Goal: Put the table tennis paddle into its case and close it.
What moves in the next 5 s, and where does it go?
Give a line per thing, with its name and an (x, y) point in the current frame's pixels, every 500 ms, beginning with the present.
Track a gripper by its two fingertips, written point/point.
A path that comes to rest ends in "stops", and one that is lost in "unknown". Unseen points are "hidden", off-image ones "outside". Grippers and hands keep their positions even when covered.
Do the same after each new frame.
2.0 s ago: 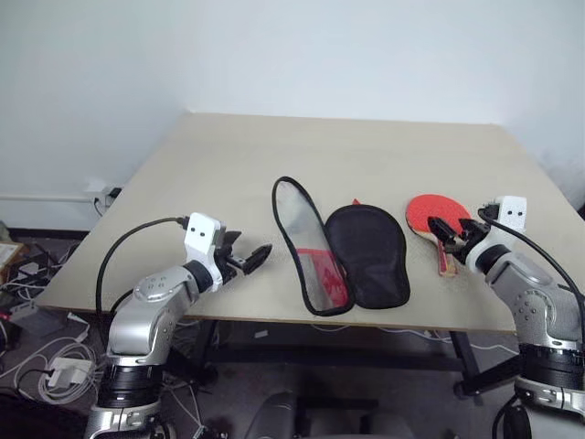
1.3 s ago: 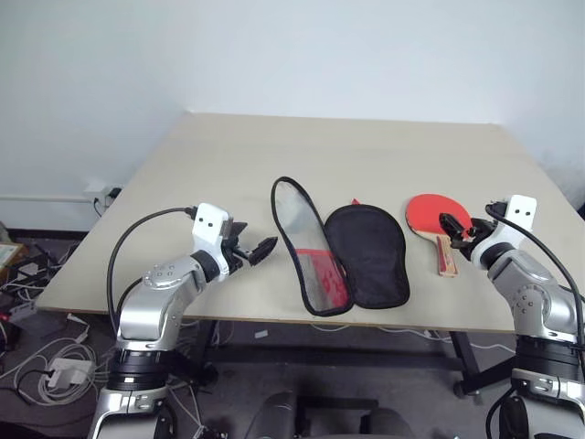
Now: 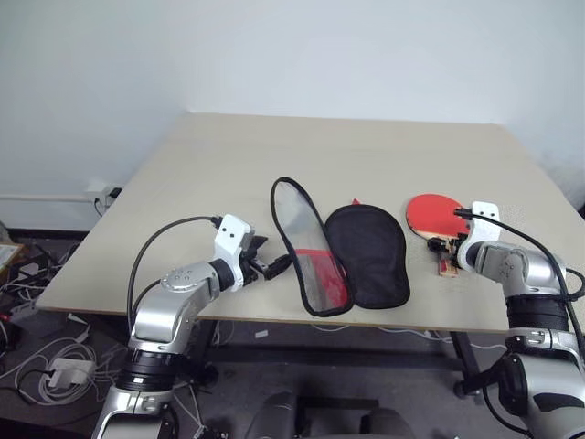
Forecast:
red table tennis paddle: (438, 228) (438, 228) (435, 228) (444, 205) (376, 239) (373, 240) (355, 244) (367, 239) (360, 242) (362, 244) (367, 244)
red and black paddle case: (341, 251) (340, 251) (338, 252) (337, 252) (338, 251) (337, 250) (338, 250) (338, 250) (338, 250) (339, 249) (362, 243)
left gripper: (294, 256)/(269, 238) (297, 253)/(272, 237) (297, 253)/(272, 237) (299, 255)/(276, 239) (302, 256)/(280, 240) (304, 256)/(281, 237) (303, 256)/(282, 237) (303, 255)/(282, 237) (303, 254)/(282, 236) (303, 254)/(282, 236) (344, 255)/(323, 235)
right gripper: (428, 241)/(455, 236) (429, 248)/(454, 241) (431, 244)/(450, 239) (443, 230)/(466, 223) (380, 262)/(399, 256) (373, 264)/(392, 258) (357, 269)/(376, 262) (366, 267)/(385, 260) (362, 273)/(381, 263) (355, 264)/(385, 260) (507, 48)/(528, 54)

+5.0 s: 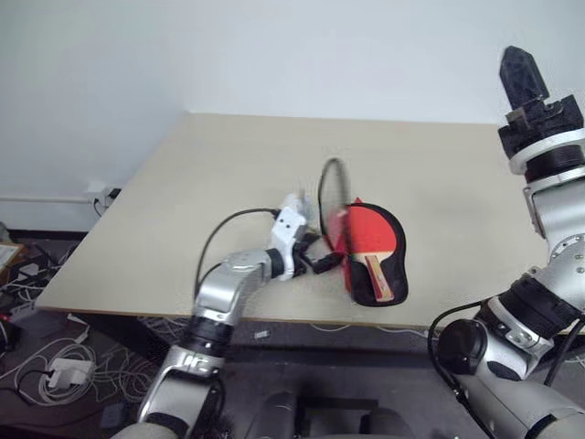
red table tennis paddle: (367, 244) (365, 244) (365, 244) (367, 244) (369, 244) (373, 245) (377, 247) (388, 276) (391, 287) (384, 275) (383, 275)
red and black paddle case: (362, 243) (364, 251) (365, 252) (367, 252) (370, 252) (374, 253) (378, 256) (388, 286) (393, 296) (386, 285) (385, 285)
blue and white plush zipper charm: (294, 210) (290, 211) (291, 211) (294, 211) (296, 211) (301, 212) (306, 215) (321, 237) (318, 249) stops
left gripper: (344, 255)/(323, 235) (367, 235)/(340, 226) (360, 252)/(343, 248) (358, 254)/(347, 253) (372, 251)/(356, 249) (360, 261)/(353, 262) (363, 264)/(356, 266) (374, 301)/(367, 302) (381, 315)/(373, 312) (372, 295)/(364, 294) (349, 271)/(339, 266)
right gripper: (507, 48)/(528, 54) (448, 120)/(461, 124) (407, 195)/(431, 197) (399, 229)/(431, 229) (417, 229)/(450, 231) (428, 226)/(463, 230) (431, 219)/(464, 227) (431, 209)/(464, 215) (424, 211)/(457, 217) (420, 208)/(454, 211) (395, 225)/(422, 225)

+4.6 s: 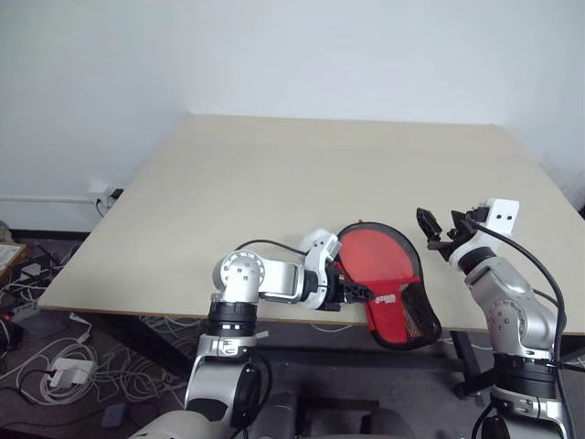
blue and white plush zipper charm: (317, 247) (316, 248) (314, 249) (316, 249) (317, 249) (315, 235) (313, 217) (331, 206) (326, 197) (347, 200) (365, 209)
left gripper: (374, 294)/(365, 293) (343, 265)/(333, 259) (312, 235)/(302, 226) (322, 245)/(305, 233) (326, 243)/(313, 235) (320, 229)/(313, 223) (314, 210)/(312, 206) (335, 198)/(330, 194) (331, 187)/(324, 184) (353, 190)/(346, 187) (374, 199)/(365, 195)
right gripper: (418, 209)/(452, 211) (389, 229)/(414, 228) (361, 249)/(377, 245) (363, 247)/(378, 244) (363, 249)/(378, 244) (361, 250)/(376, 244) (359, 252)/(372, 243) (357, 256)/(370, 246) (356, 260)/(368, 250) stops

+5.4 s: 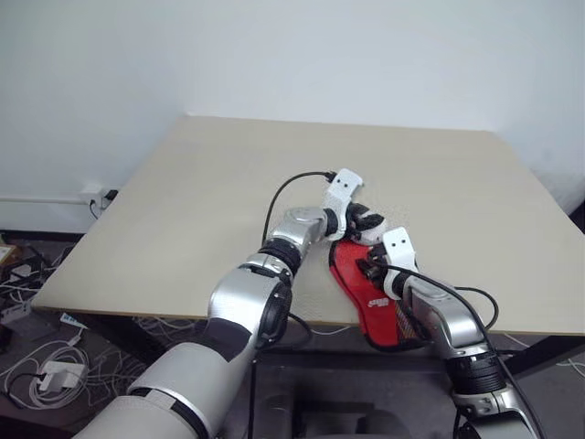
blue and white plush zipper charm: (368, 227) (368, 229) (370, 230) (369, 230) (369, 230) (368, 225) (367, 220) (355, 212) (383, 210) (425, 219) (459, 248)
left gripper: (384, 219)/(370, 209) (383, 167)/(371, 158) (352, 252)/(347, 237) (378, 295)/(370, 277) (381, 279)/(371, 261) (377, 273)/(366, 256) (376, 273)/(365, 256) (373, 270)/(363, 253) (371, 270)/(361, 253) (373, 271)/(363, 256) (376, 273)/(364, 257)
right gripper: (356, 261)/(368, 252) (358, 263)/(372, 254) (377, 257)/(399, 245) (385, 223)/(413, 220) (359, 220)/(380, 219) (359, 225)/(377, 221) (362, 229)/(376, 221) (350, 222)/(360, 208) (377, 216)/(386, 197) (418, 223)/(428, 206) (461, 255)/(475, 241)

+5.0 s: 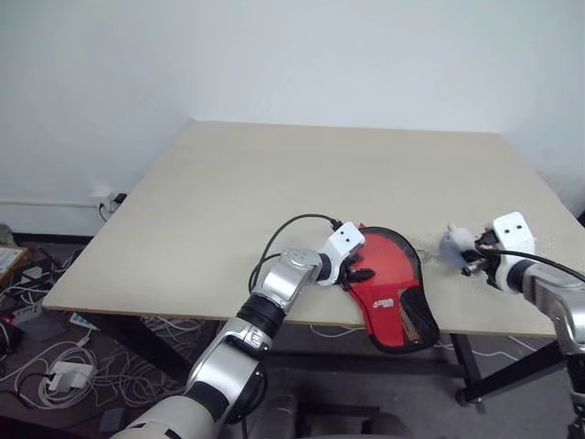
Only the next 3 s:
red table tennis paddle: (386, 279) (395, 284) (398, 285) (398, 285) (396, 285) (390, 283) (382, 282)
red and black paddle case: (388, 288) (397, 293) (400, 294) (400, 294) (397, 294) (391, 292) (384, 290)
blue and white plush zipper charm: (459, 248) (479, 310) (464, 345) (429, 365) (436, 373) (416, 380) (415, 377)
left gripper: (376, 273)/(364, 257) (384, 276)/(372, 261) (386, 278)/(374, 263) (384, 279)/(373, 263) (376, 273)/(365, 257) (340, 264)/(328, 247) (302, 274)/(289, 259)
right gripper: (461, 255)/(475, 241) (484, 319)/(503, 309) (501, 353)/(515, 338) (517, 367)/(527, 345) (465, 290)/(483, 275) (396, 255)/(416, 248) (367, 254)/(385, 246)

